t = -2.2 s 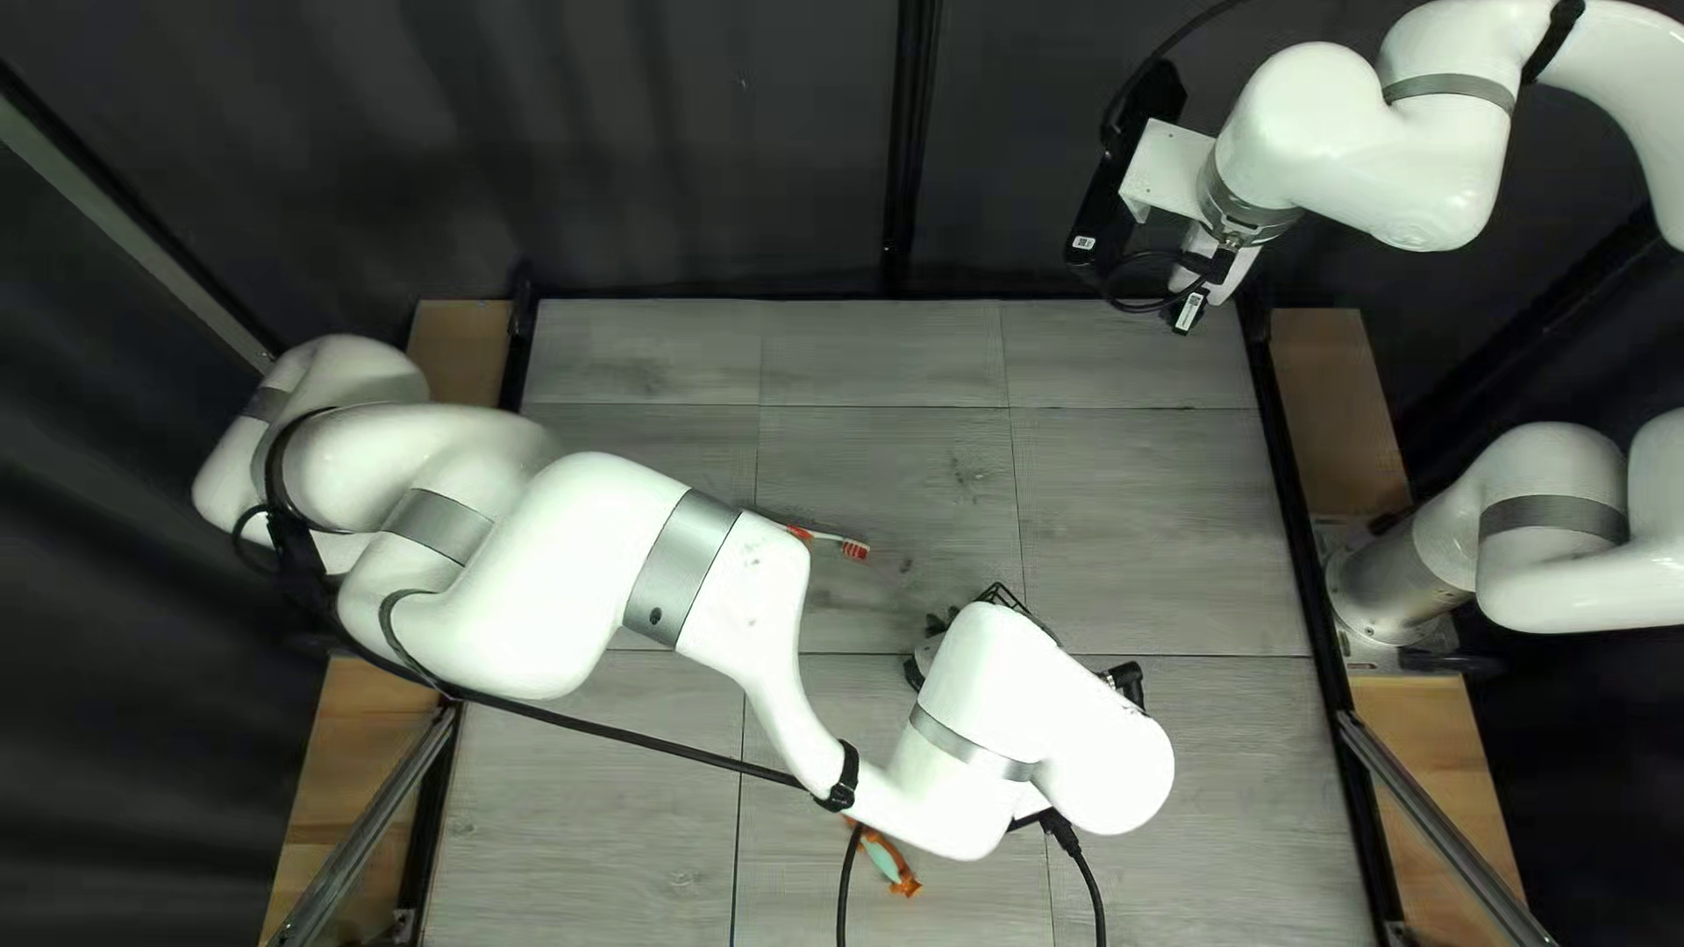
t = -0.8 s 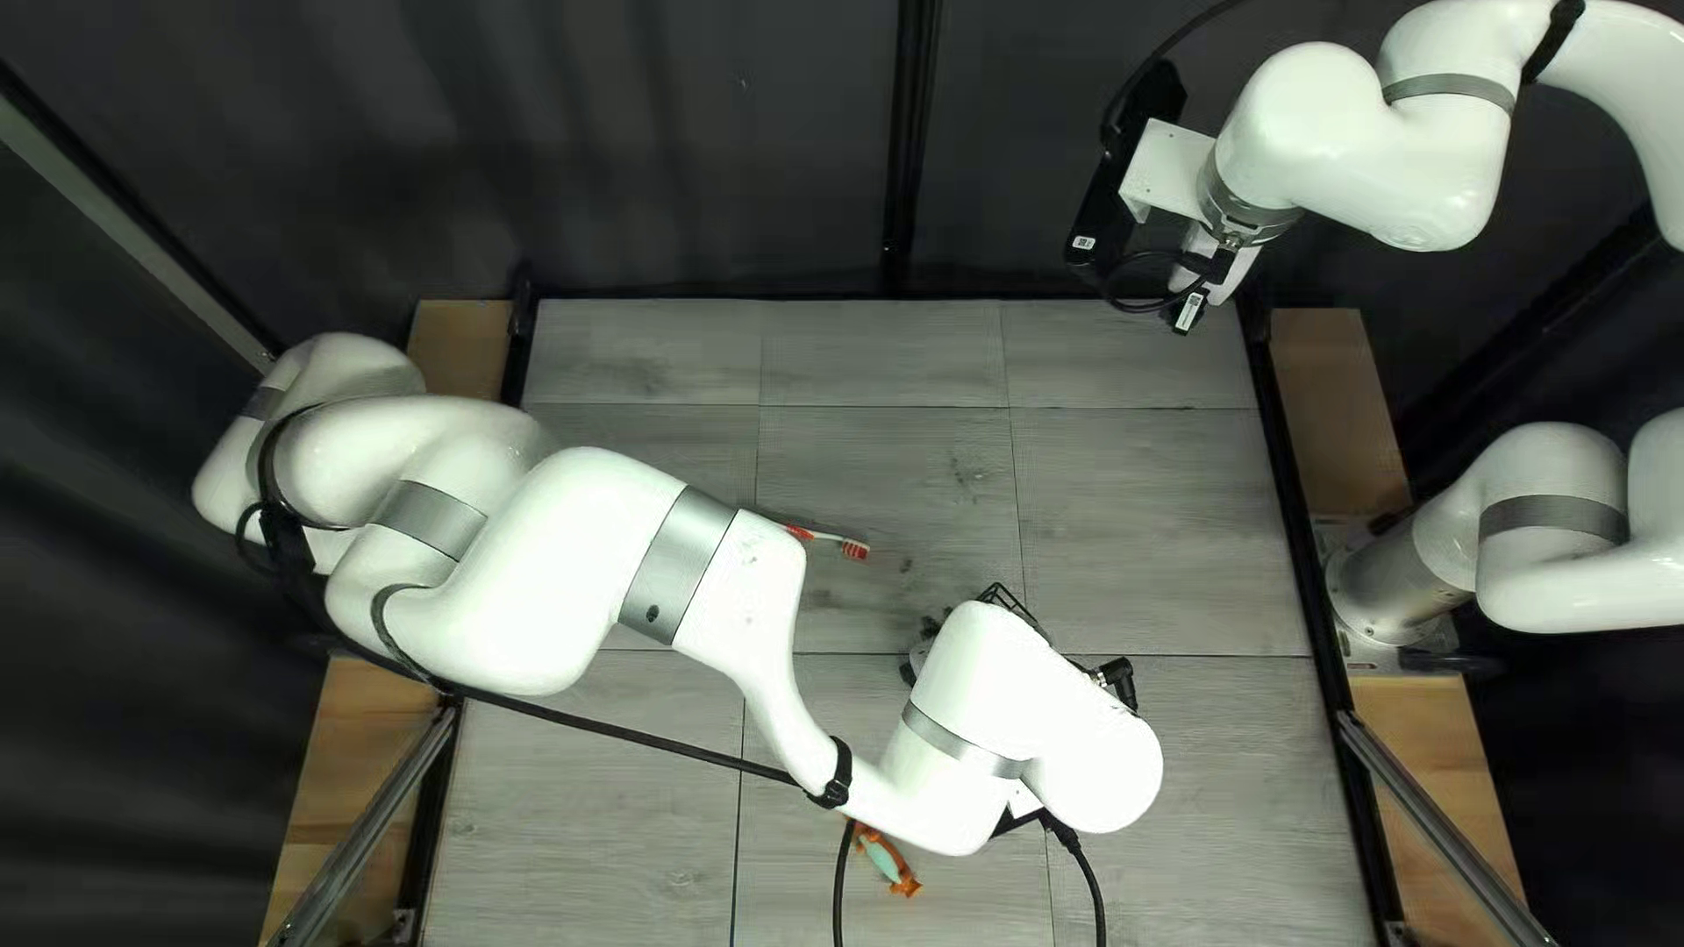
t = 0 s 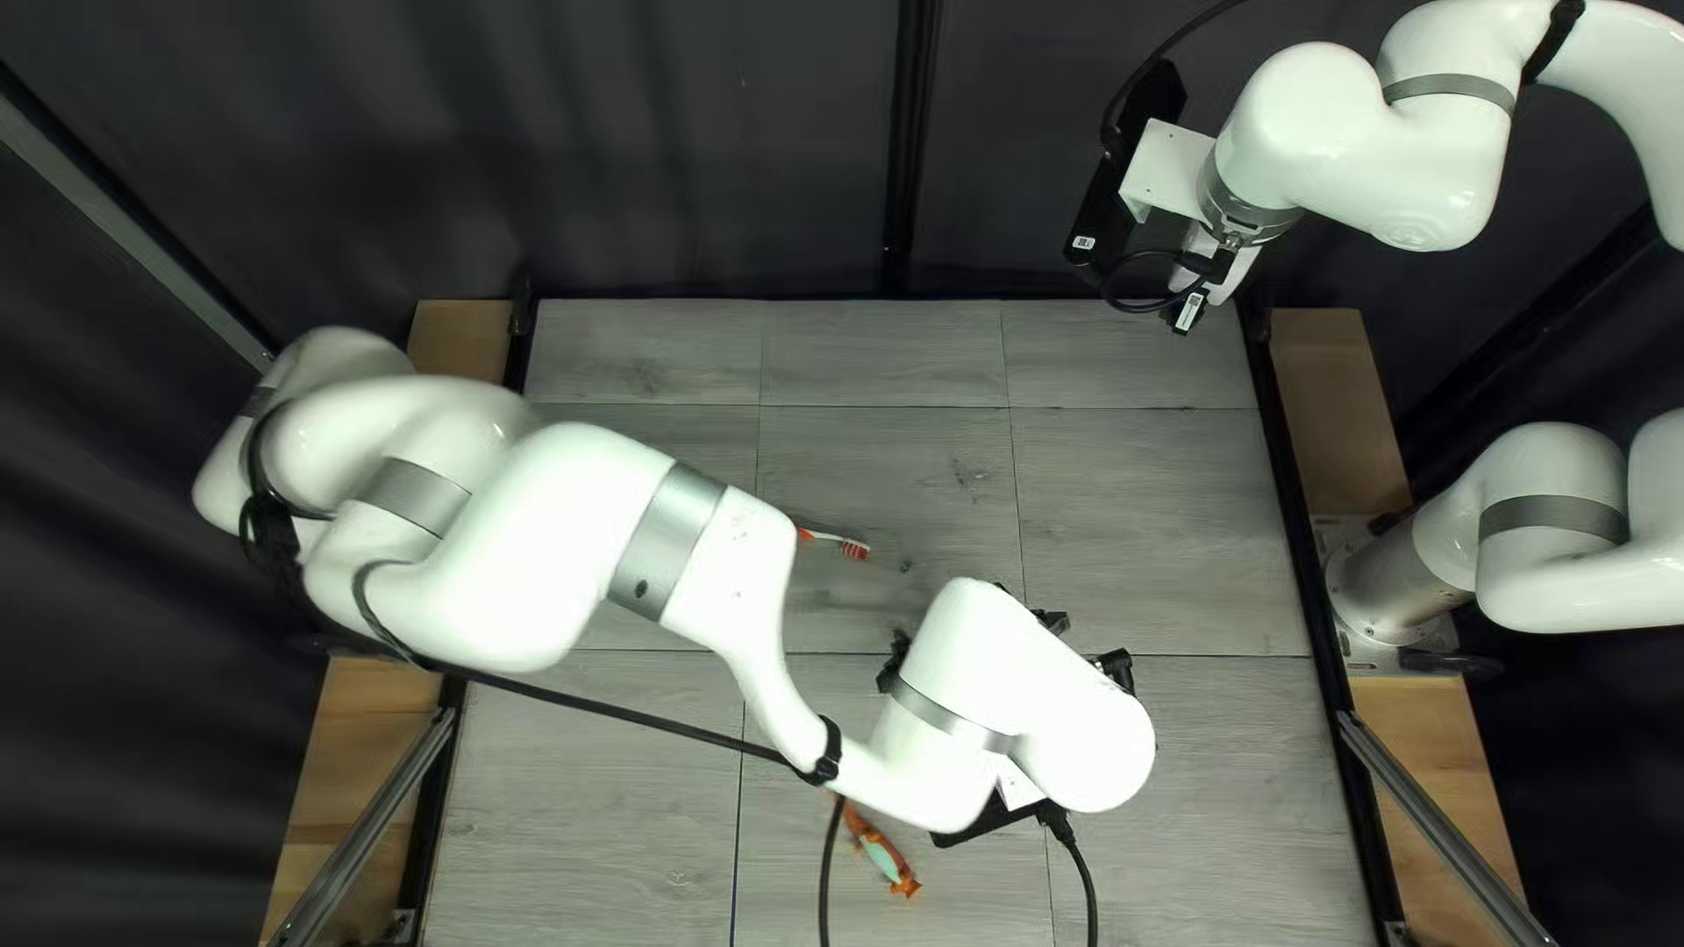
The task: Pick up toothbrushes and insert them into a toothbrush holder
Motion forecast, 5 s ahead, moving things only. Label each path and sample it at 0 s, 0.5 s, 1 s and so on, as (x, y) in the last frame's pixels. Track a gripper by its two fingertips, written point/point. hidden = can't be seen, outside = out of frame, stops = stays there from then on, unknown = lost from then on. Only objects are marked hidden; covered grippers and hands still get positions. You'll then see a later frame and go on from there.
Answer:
robot's left gripper: (992, 603)/(902, 637) (993, 599)/(902, 632) (965, 611)/(876, 652) (983, 609)/(896, 653) (1010, 556)/(928, 605) (1037, 529)/(955, 582) (977, 534)/(892, 590) (856, 493)/(799, 570) (840, 466)/(814, 548) (818, 465)/(801, 542) (808, 471)/(794, 544)

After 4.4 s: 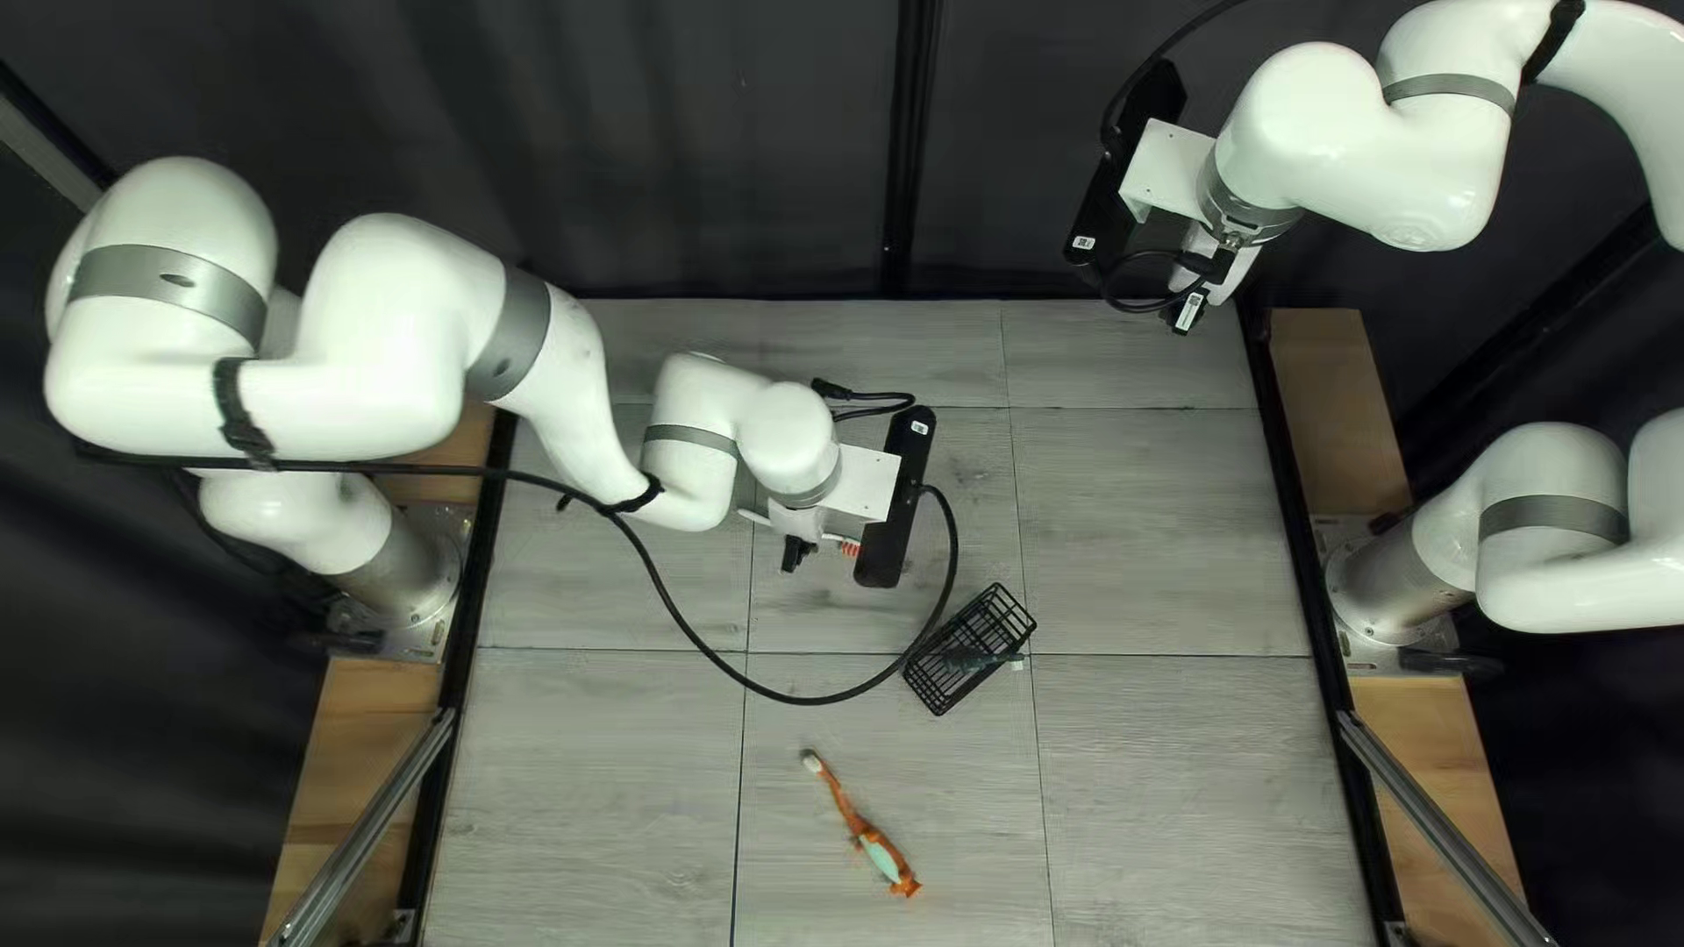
red and white toothbrush: (805, 531) (805, 531) (805, 531) (805, 531) (805, 531) (811, 531) (820, 530) (830, 529) (840, 532) stops
robot's left gripper: (821, 465)/(803, 542) (811, 470)/(796, 544) (787, 474)/(775, 544) (834, 499)/(818, 568) (822, 521)/(819, 539) (818, 529)/(818, 529) (834, 534)/(834, 534) (831, 485)/(812, 565) (855, 475)/(839, 548) (856, 528)/(856, 531) (849, 537)/(849, 537)

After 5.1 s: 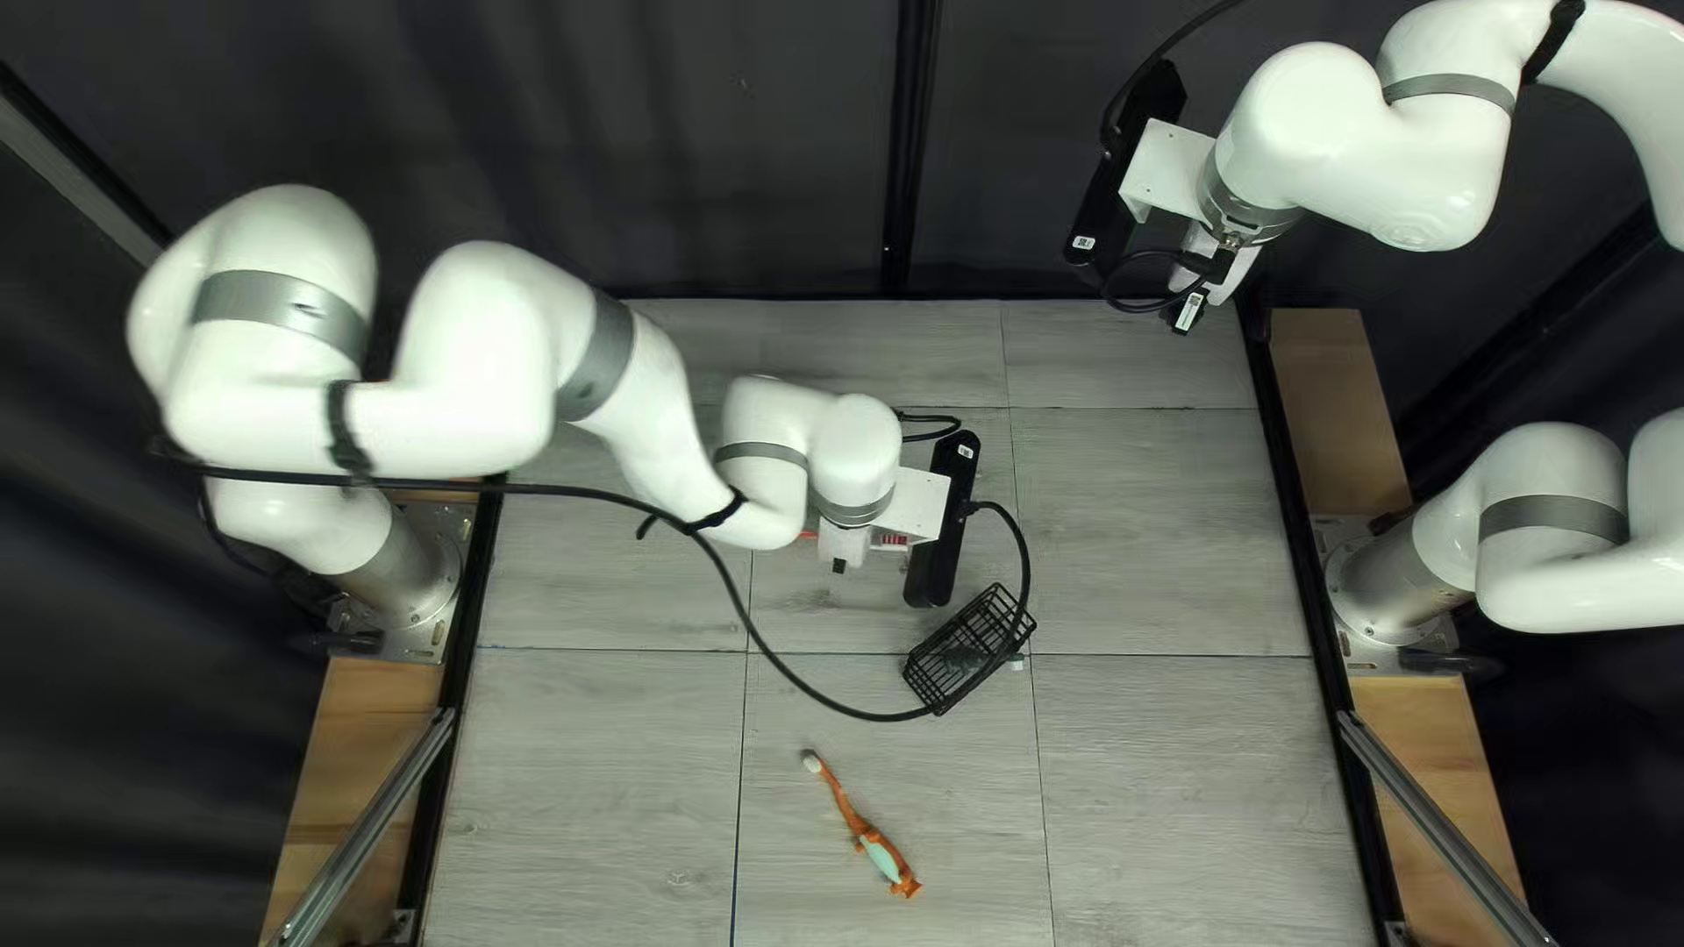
red and white toothbrush: (842, 537) (821, 518) (800, 499) (784, 493) (781, 488) (779, 482) (788, 467) stops
robot's left gripper: (848, 535)/(848, 535) (830, 531)/(830, 531) (808, 503)/(808, 503) (792, 498)/(792, 498) (786, 505)/(786, 505) (773, 473)/(773, 473) (787, 467)/(787, 467) stops
robot's right gripper: (1177, 312)/(1216, 224) (1177, 312)/(1216, 224) (1177, 312)/(1216, 224) (1177, 312)/(1216, 224) (1177, 312)/(1216, 224) (1186, 392)/(1206, 293) (1182, 458)/(1162, 359) (1184, 461)/(1162, 363) (1176, 487)/(1147, 394) (1143, 541)/(1101, 487) (1124, 552)/(1077, 513)

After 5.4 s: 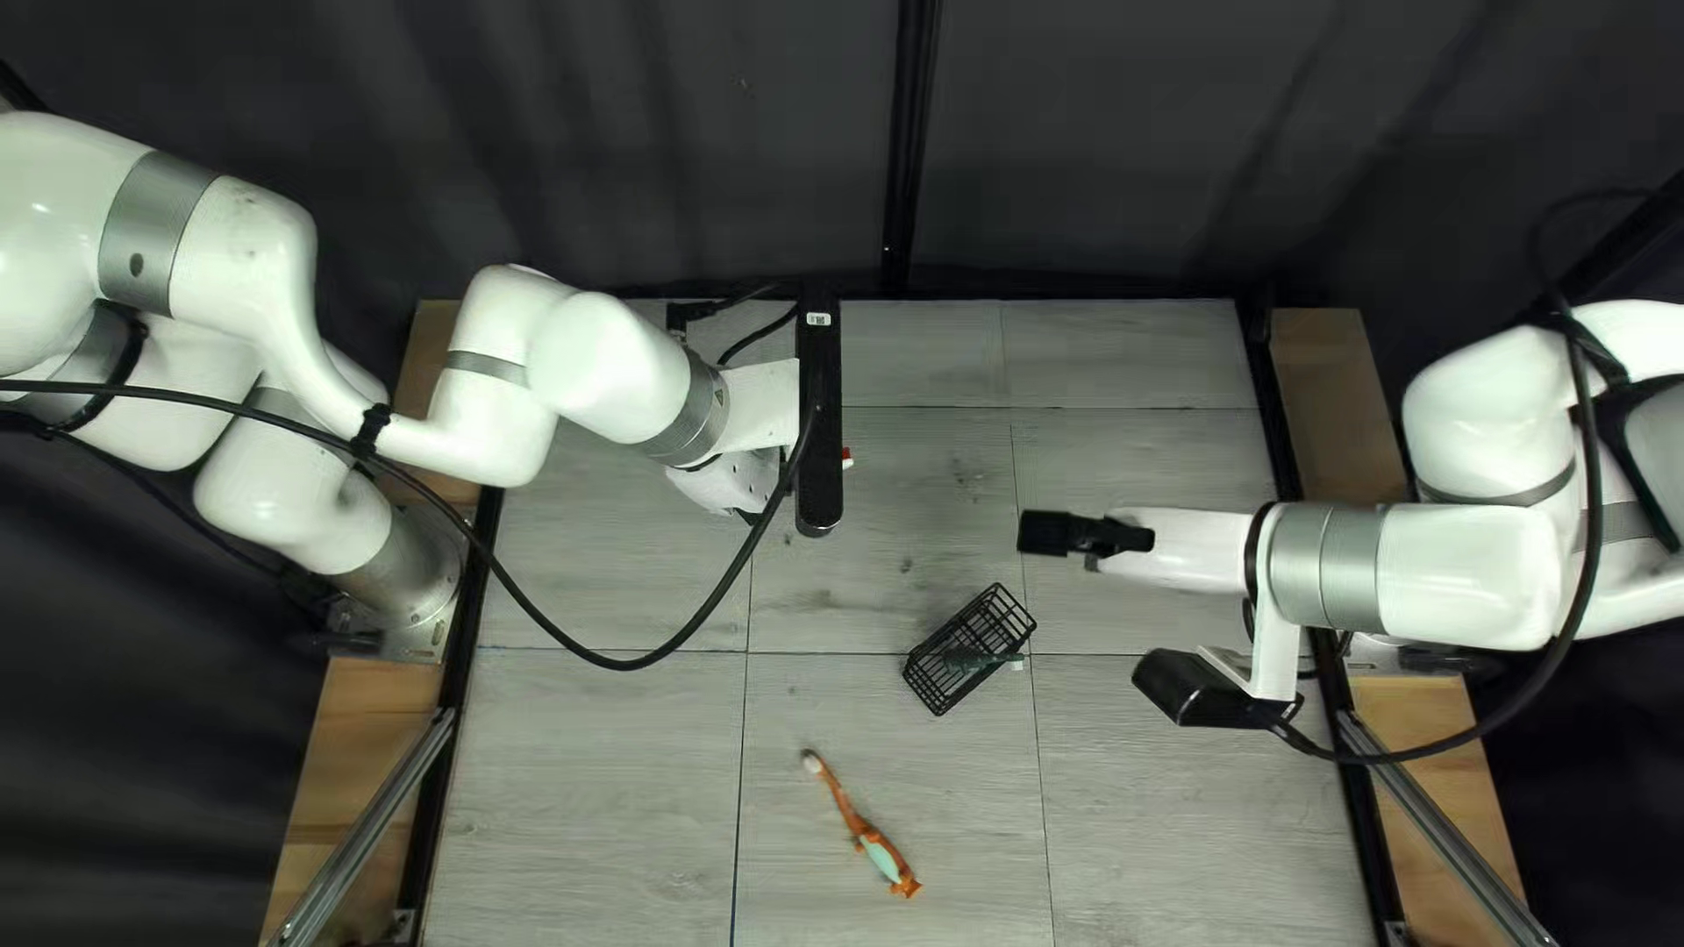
robot's left gripper: (785, 478)/(785, 478) (797, 483)/(797, 483) (797, 483)/(797, 483) (795, 448)/(792, 514) (794, 431)/(790, 528) (767, 383)/(789, 470) (751, 390)/(802, 457) (746, 427)/(797, 488) (755, 434)/(808, 487) (778, 464)/(778, 464) (778, 475)/(778, 475)
robot's right gripper: (1091, 554)/(1031, 534) (1048, 563)/(989, 552) (1045, 562)/(993, 558) (1045, 548)/(987, 549) (1050, 522)/(979, 505) stops

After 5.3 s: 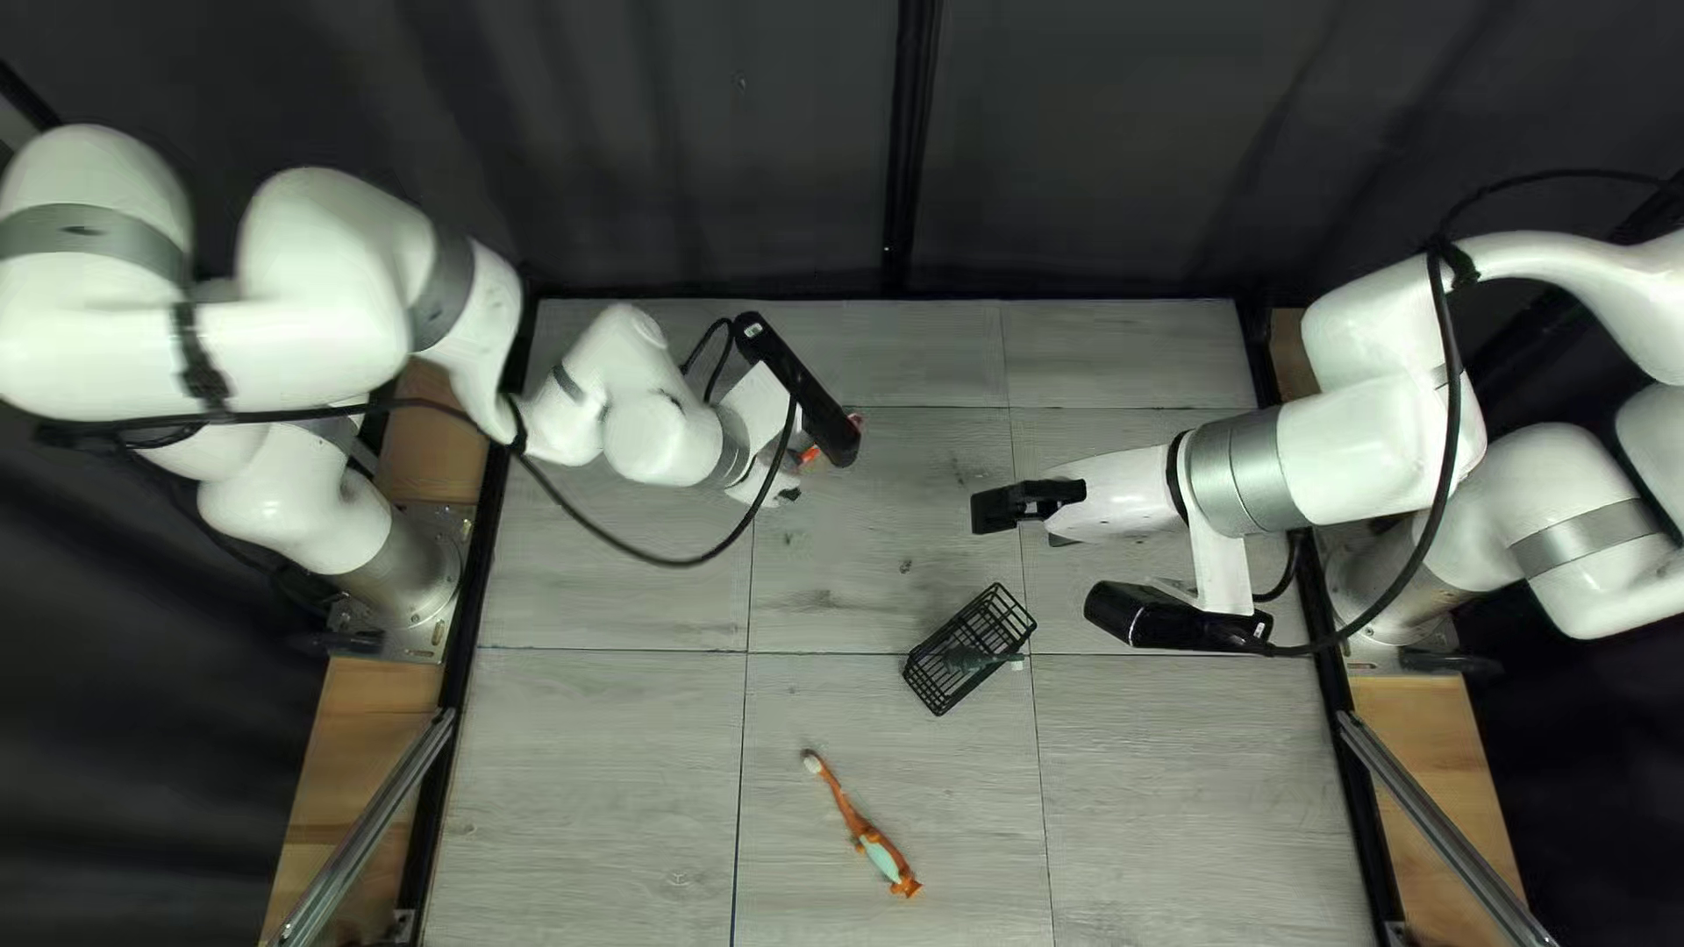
red and white toothbrush: (813, 455) (813, 455) (813, 455) (813, 455) (813, 456) (813, 457) (814, 460) (820, 470) (829, 476) (840, 465) (854, 452)
robot's left gripper: (783, 462)/(784, 464) (750, 440)/(791, 503) (745, 440)/(787, 503) (751, 442)/(784, 513) (755, 445)/(783, 518) (757, 451)/(778, 524) (772, 471)/(776, 478) (781, 488)/(781, 488) (783, 496)/(783, 496) (785, 486)/(785, 486) (798, 470)/(798, 470)
robot's right gripper: (1053, 527)/(983, 512) (1053, 528)/(983, 512) (1073, 494)/(998, 456) (1082, 472)/(1005, 422) (1106, 426)/(1030, 372) (1101, 418)/(1029, 356) (1101, 418)/(1029, 356) (1101, 418)/(1029, 356) (1101, 418)/(1029, 356) (1101, 418)/(1029, 356) (1095, 440)/(1025, 398)

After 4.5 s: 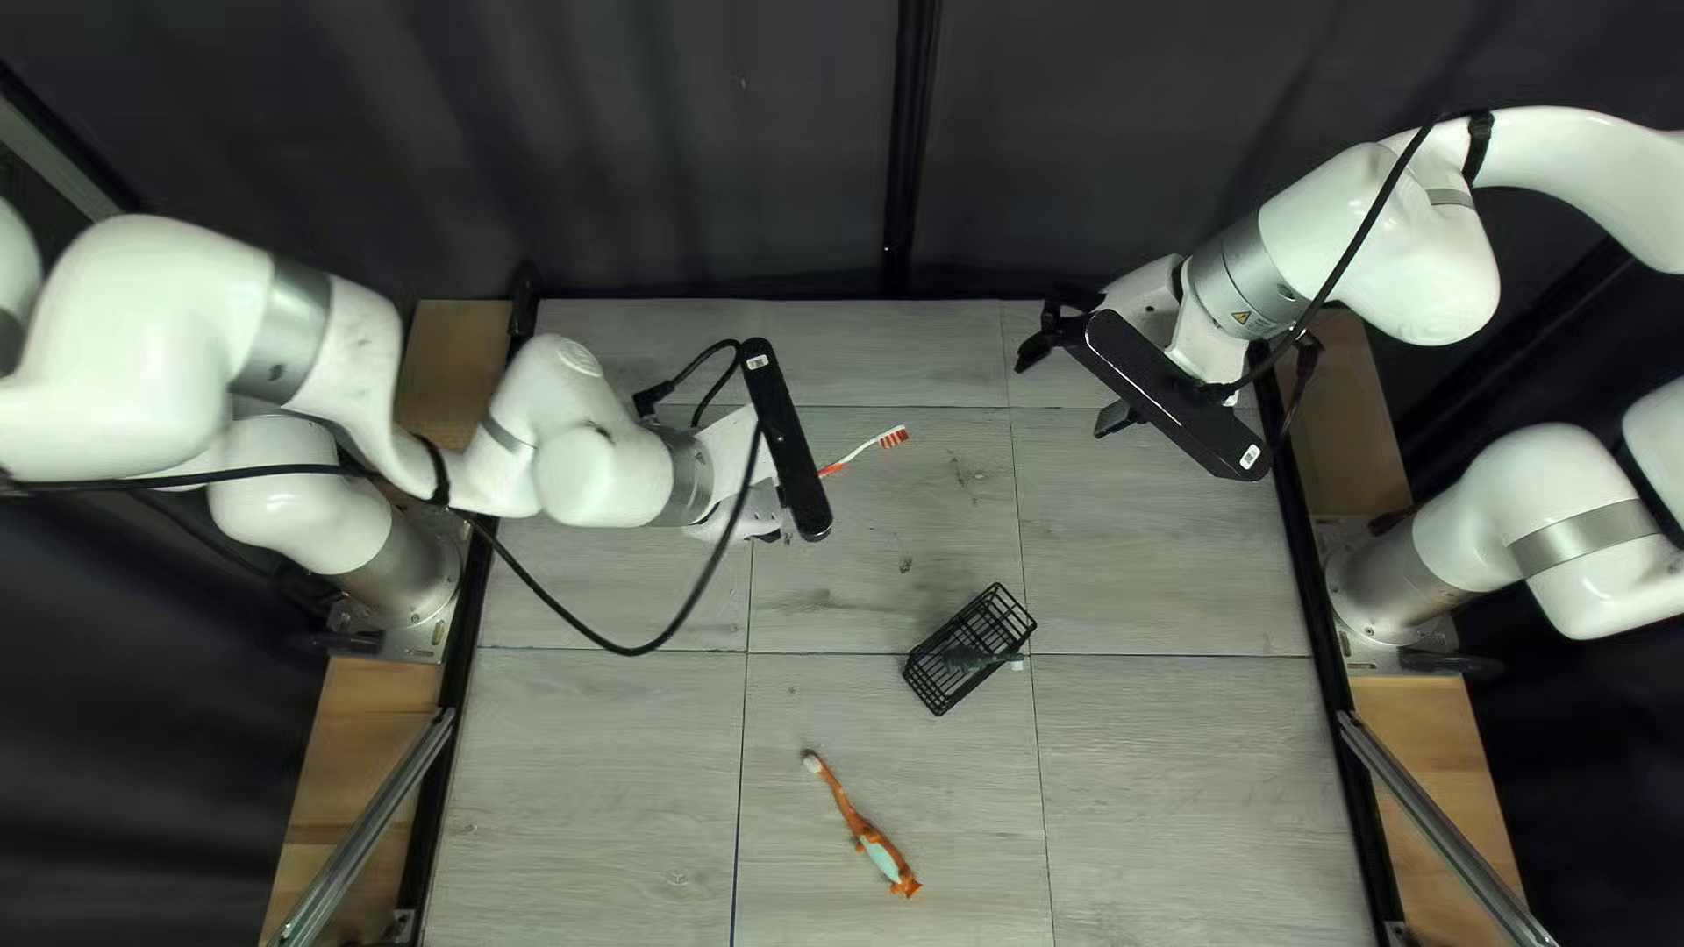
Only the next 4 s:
red and white toothbrush: (839, 466) (853, 452) (879, 447) (908, 461) (916, 466) stops
robot's left gripper: (785, 487)/(785, 487) (798, 470)/(798, 470) (822, 464)/(822, 464) (849, 472)/(849, 472) (855, 475)/(855, 475) (858, 476)/(858, 476) stops
robot's right gripper: (1101, 418)/(1029, 356) (1095, 439)/(1025, 396) (1083, 445)/(1016, 413) (1077, 440)/(1018, 412) (1075, 448)/(1016, 422) (1057, 455)/(1001, 435) (1040, 457)/(986, 442) stops

